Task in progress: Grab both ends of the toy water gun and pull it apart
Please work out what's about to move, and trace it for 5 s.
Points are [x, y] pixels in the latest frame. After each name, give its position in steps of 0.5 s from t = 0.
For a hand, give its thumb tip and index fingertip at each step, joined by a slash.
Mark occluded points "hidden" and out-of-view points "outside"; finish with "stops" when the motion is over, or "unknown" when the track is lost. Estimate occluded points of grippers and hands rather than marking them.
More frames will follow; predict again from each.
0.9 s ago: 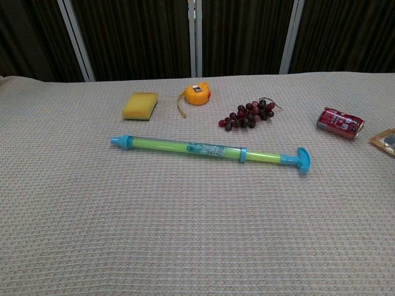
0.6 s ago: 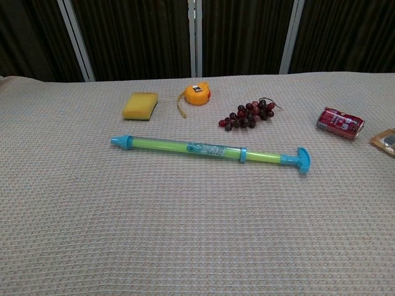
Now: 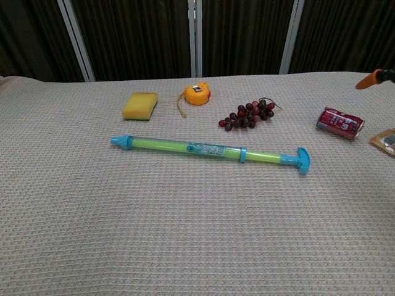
green and blue toy water gun: [210, 150] [210, 150] [210, 150] [210, 150] [209, 151] [207, 153] [205, 152] [204, 152] [205, 151] [206, 146] [200, 138]
left robot hand: outside outside outside outside outside [41, 150]/[67, 110] [98, 155]/[115, 128] [123, 157]/[134, 138] [131, 162]/[140, 145] [130, 156]/[135, 142] [99, 152]/[103, 141]
right robot hand: [394, 126]/[357, 88] [307, 159]/[289, 133] [283, 165]/[272, 147] [283, 167]/[275, 154] [281, 164]/[277, 154] [279, 163]/[276, 153] [278, 162]/[274, 151] [277, 162]/[273, 151] [279, 159]/[275, 148] [283, 152]/[280, 142] [307, 138]/[305, 128]

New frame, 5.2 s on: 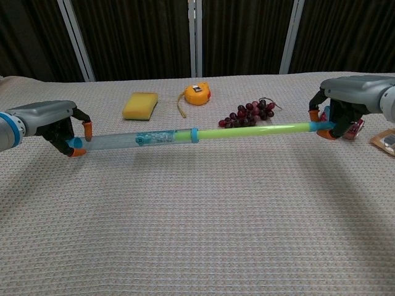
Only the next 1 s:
green and blue toy water gun: [197, 135] [194, 132] [201, 143]
left robot hand: [85, 152]/[88, 141] [65, 151]/[69, 140] [56, 157]/[69, 125]
right robot hand: [317, 132]/[315, 122] [333, 126]/[330, 116] [345, 135]/[328, 101]

